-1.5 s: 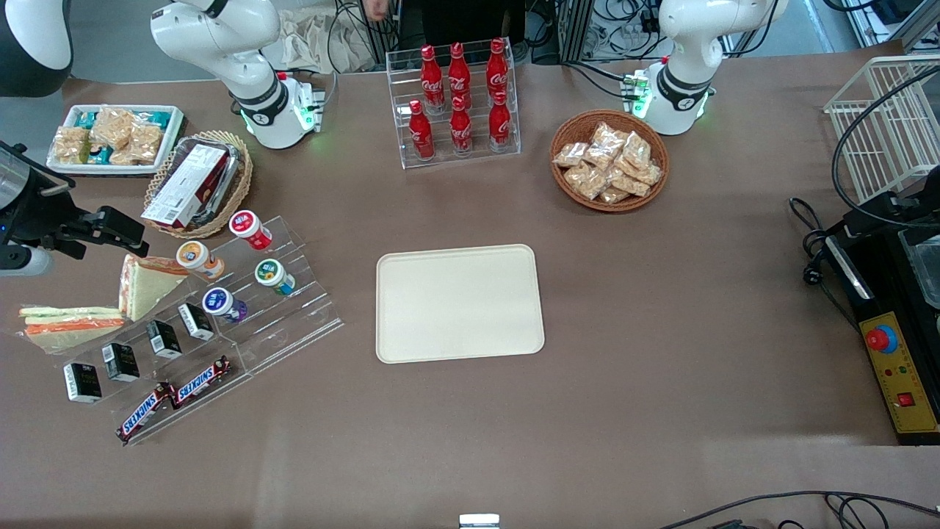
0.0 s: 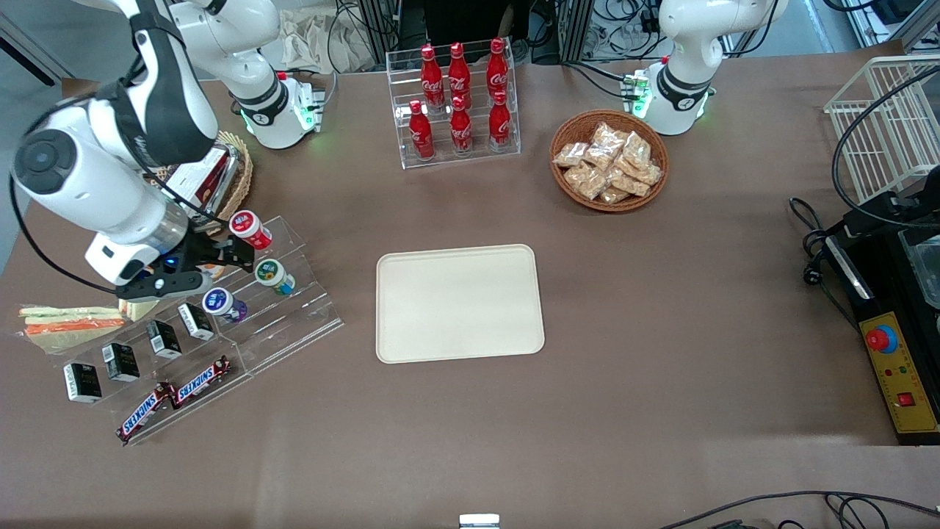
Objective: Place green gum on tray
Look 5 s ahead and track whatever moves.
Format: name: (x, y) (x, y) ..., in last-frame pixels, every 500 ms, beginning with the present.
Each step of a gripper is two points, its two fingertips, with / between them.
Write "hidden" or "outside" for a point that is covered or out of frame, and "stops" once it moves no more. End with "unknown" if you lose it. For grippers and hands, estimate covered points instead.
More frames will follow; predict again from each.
green-lidded gum bottle: (275, 276) (275, 276) (275, 276) (275, 276) (279, 276) (273, 277) (260, 278) (222, 259) (319, 247) (353, 260) (387, 272)
gripper: (202, 275)/(249, 268) (226, 282)/(269, 276) (247, 280)/(288, 273) (255, 277)/(295, 271) (259, 276)/(294, 270) (265, 276)/(290, 272) (241, 274)/(269, 269) (202, 253)/(235, 247) (296, 237)/(328, 237) (385, 255)/(412, 257) (390, 268)/(413, 271)

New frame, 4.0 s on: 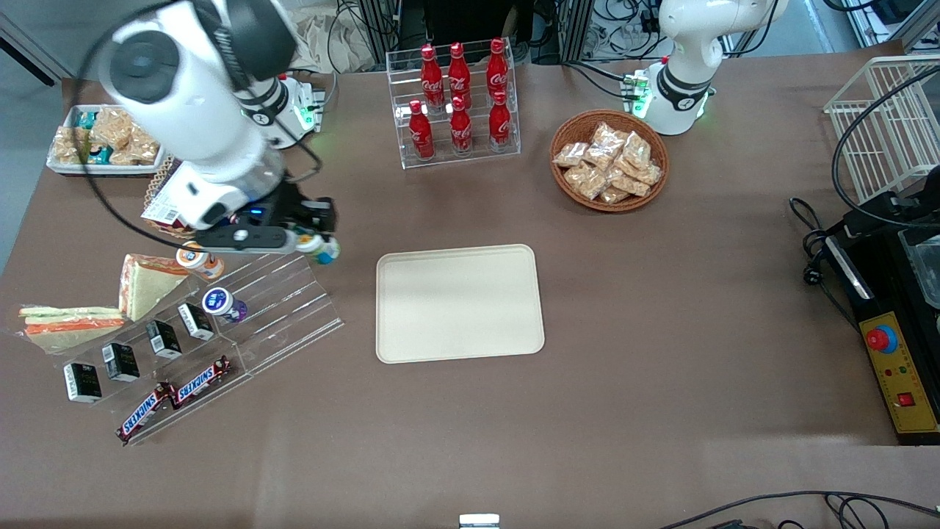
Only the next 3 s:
green-lidded gum bottle: (319, 247) (353, 260) (387, 272) (401, 279) stops
gripper: (296, 237)/(328, 237) (385, 255)/(412, 257) (390, 268)/(413, 271) (389, 272)/(415, 276) (383, 271)/(420, 276) (365, 264)/(407, 267) (296, 229)/(348, 233)

